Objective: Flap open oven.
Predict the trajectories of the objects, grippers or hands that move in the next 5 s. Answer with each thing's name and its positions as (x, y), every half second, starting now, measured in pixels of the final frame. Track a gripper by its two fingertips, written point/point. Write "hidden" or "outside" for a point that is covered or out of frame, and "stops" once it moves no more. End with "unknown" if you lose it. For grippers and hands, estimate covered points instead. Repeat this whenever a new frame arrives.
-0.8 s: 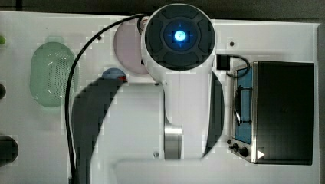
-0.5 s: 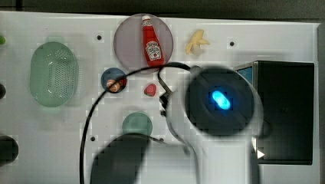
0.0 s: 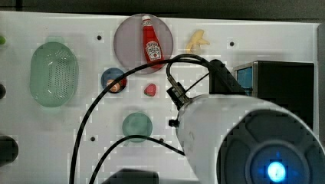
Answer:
blue oven door with black handle: (243, 105) (243, 105) (243, 105) (243, 105) (243, 105) (243, 105) (243, 105) (243, 105) (226, 104) (216, 103) (215, 103)
gripper: (198, 124)/(181, 102) (196, 125)/(190, 116) (221, 129)/(214, 121) (245, 124)/(237, 119) (257, 116)/(248, 114) (251, 113)/(242, 112) (249, 111)/(240, 110) (238, 107)/(230, 107) (209, 103)/(202, 104) (197, 106)/(191, 106) (189, 103)/(183, 103)

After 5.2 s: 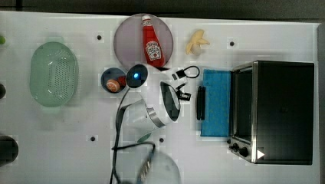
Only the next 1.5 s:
gripper: (184, 98)/(178, 96) (181, 76)/(174, 70) (193, 106)/(185, 98) (191, 112)/(184, 104)

